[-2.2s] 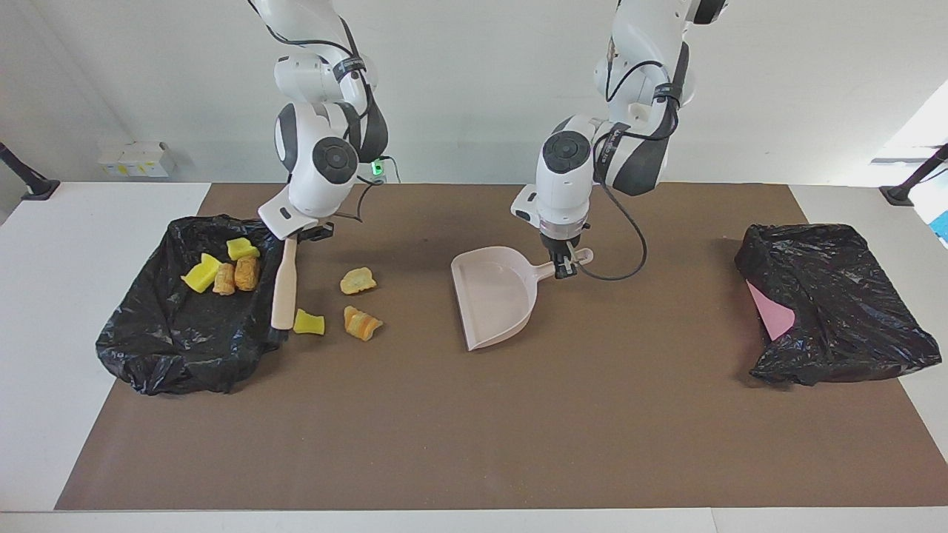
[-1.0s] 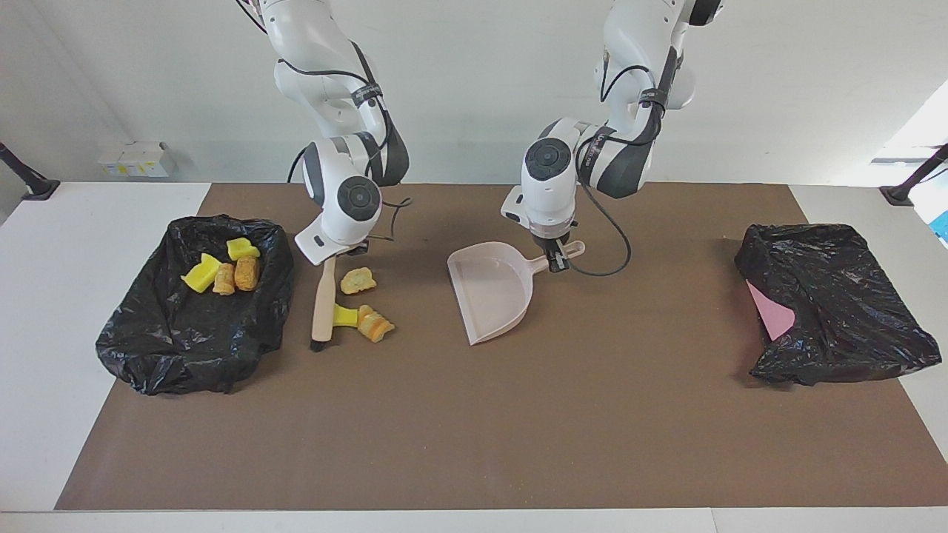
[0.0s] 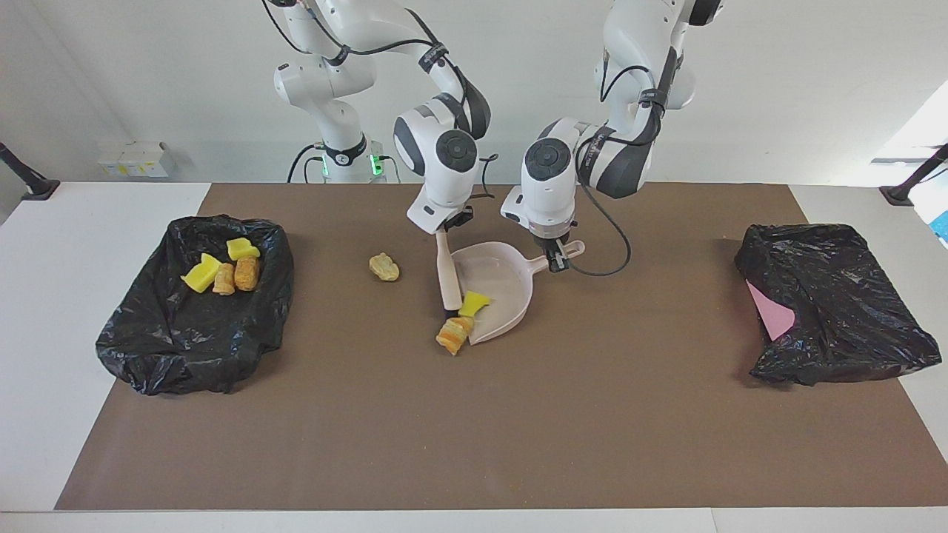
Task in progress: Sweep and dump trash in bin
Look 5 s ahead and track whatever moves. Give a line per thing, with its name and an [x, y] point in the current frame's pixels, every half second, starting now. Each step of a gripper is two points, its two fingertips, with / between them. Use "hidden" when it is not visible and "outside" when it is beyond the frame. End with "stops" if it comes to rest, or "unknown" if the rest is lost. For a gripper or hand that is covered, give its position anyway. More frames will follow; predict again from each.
beige hand brush: [447, 272] [463, 263] [446, 294] [437, 331] [437, 328] [448, 298] [428, 276] [387, 272] [368, 265] [358, 268] [421, 255]
pink dustpan: [496, 287] [496, 287] [496, 287] [496, 287] [496, 287] [495, 286] [491, 282] [485, 275] stops
yellow sponge piece: [474, 303] [508, 301] [508, 301] [508, 301] [508, 300] [508, 297] [505, 289] [498, 283] stops
orange striped croissant: [455, 335] [458, 336] [459, 335] [460, 335] [465, 331] [482, 313] [482, 303] [474, 295] stops
pale bread piece: [384, 266] [384, 266] [384, 266] [384, 266] [384, 266] [384, 266] [384, 266] [384, 266] [384, 266] [384, 266] [444, 264]
robot's left gripper: [549, 258]/[554, 269] [549, 258]/[554, 269] [549, 258]/[554, 269] [549, 258]/[554, 269] [548, 258]/[553, 269] [547, 257]/[552, 268] [544, 255]/[549, 267] [538, 249]/[542, 261] stops
robot's right gripper: [433, 230]/[443, 230] [449, 212]/[460, 211] [411, 260]/[422, 258] [413, 289]/[424, 288] [411, 286]/[422, 284] [432, 247]/[442, 245] [405, 220]/[415, 219] [371, 217]/[382, 217] [362, 214]/[373, 214] [340, 221]/[351, 221] [422, 211]/[432, 209]

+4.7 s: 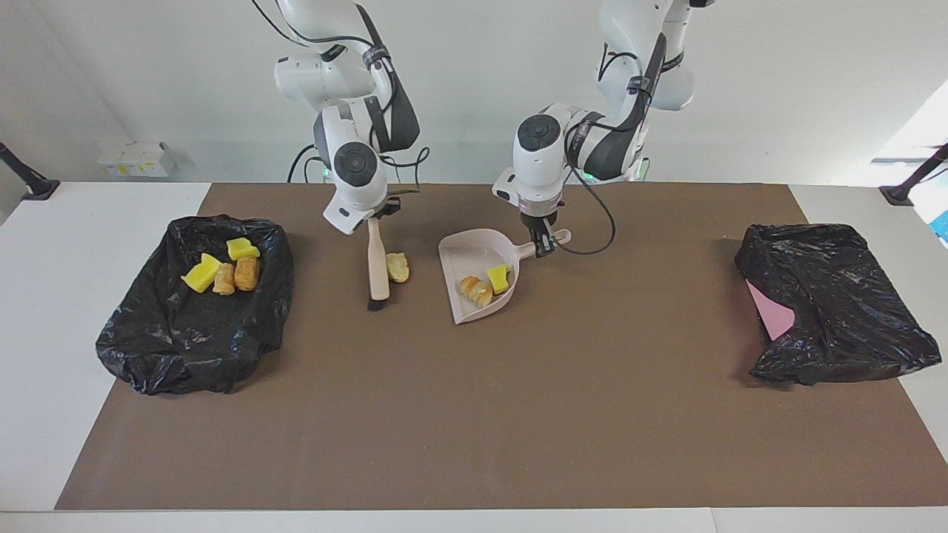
beige hand brush: [378, 265] [452, 248] [452, 239] [465, 219] [488, 199] stops
pink dustpan: [484, 271] [488, 270] [489, 271] [526, 280] [614, 286] [703, 269] [786, 254] [852, 252] [897, 251] [907, 251] [892, 247]
yellow sponge piece: [499, 277] [501, 276] [502, 277] [540, 287] [630, 296] [719, 279] [796, 265] [849, 265] [868, 276] [845, 300] [852, 302]
orange striped croissant: [476, 290] [479, 289] [479, 291] [516, 300] [604, 309] [692, 294] [768, 280] [818, 284] [834, 292] [801, 302] [801, 302]
pale bread piece: [397, 266] [477, 262] [480, 264] [516, 271] [601, 275] [687, 259] [762, 246] [814, 249] [828, 256] [791, 265] [791, 265]
robot's left gripper: [536, 246]/[540, 256] [538, 244]/[542, 255] [545, 251]/[549, 262] [594, 268]/[599, 280] [682, 260]/[688, 273] [786, 243]/[794, 257] [863, 218]/[871, 231] outside outside outside outside
robot's right gripper: [369, 217]/[380, 216] [451, 203]/[461, 202] [447, 178]/[458, 177] [462, 166]/[472, 166] [484, 160]/[494, 160] [481, 168]/[490, 168] [481, 171]/[490, 171] [478, 172]/[493, 173] [475, 174]/[503, 176] [438, 175]/[477, 177] [350, 178]/[396, 180]

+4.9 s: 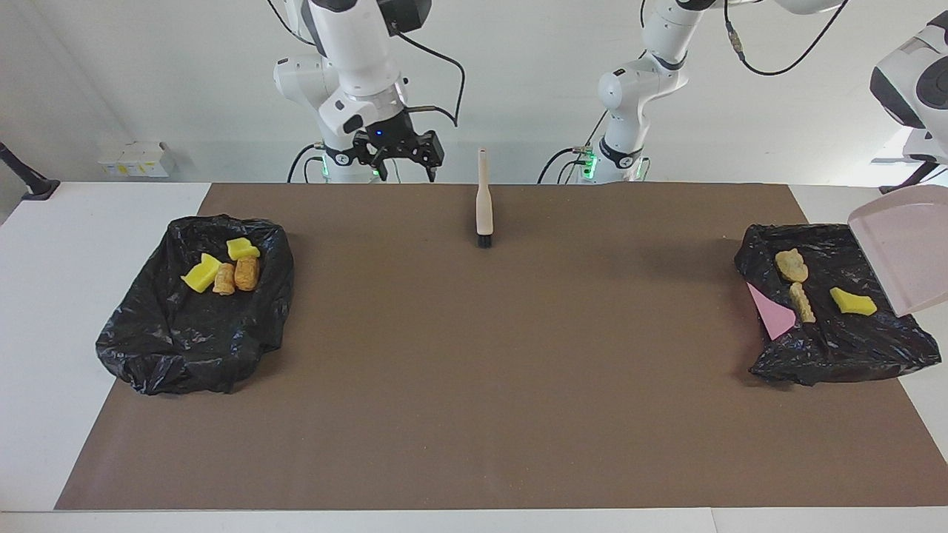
pink dustpan: [914, 246] [810, 250] [720, 255] [653, 261] [594, 269] [538, 293] [495, 318] [483, 317] stops
robot's left gripper: outside [892, 192]/[904, 206] [770, 197]/[783, 209] [660, 196]/[674, 204] [589, 205]/[605, 210] [538, 239]/[552, 243] [496, 258]/[510, 260] [482, 261]/[499, 264] [502, 270]/[542, 273] [580, 295]/[622, 296] [656, 294]/[701, 297]
robot's right gripper: [370, 178]/[415, 180] [294, 158]/[346, 162] [267, 158]/[322, 162] [256, 156]/[312, 160] [249, 157]/[305, 158] [237, 154]/[292, 157] stops

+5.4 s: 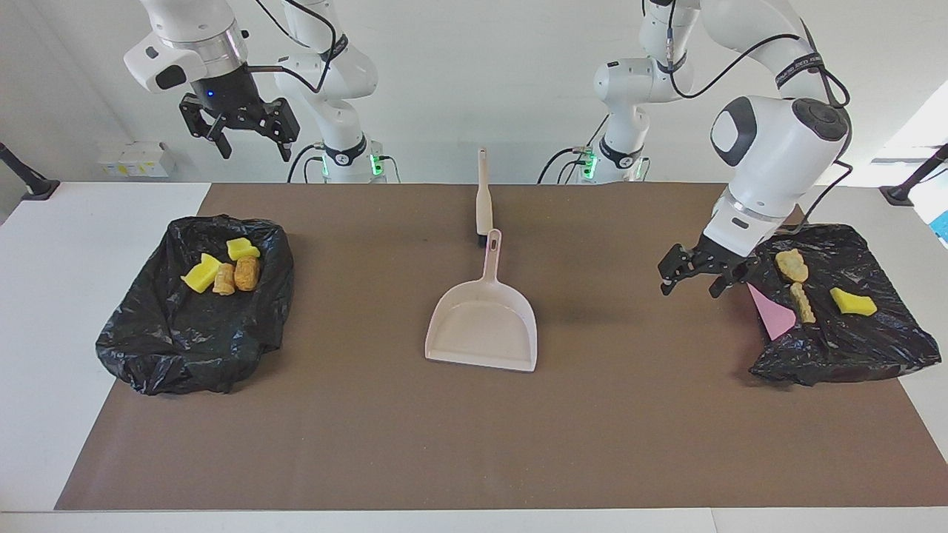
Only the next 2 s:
robot's left gripper: [672, 290]/[718, 292] [719, 262]/[766, 263] [742, 220]/[794, 220] [728, 206]/[778, 207] [722, 194]/[772, 196]

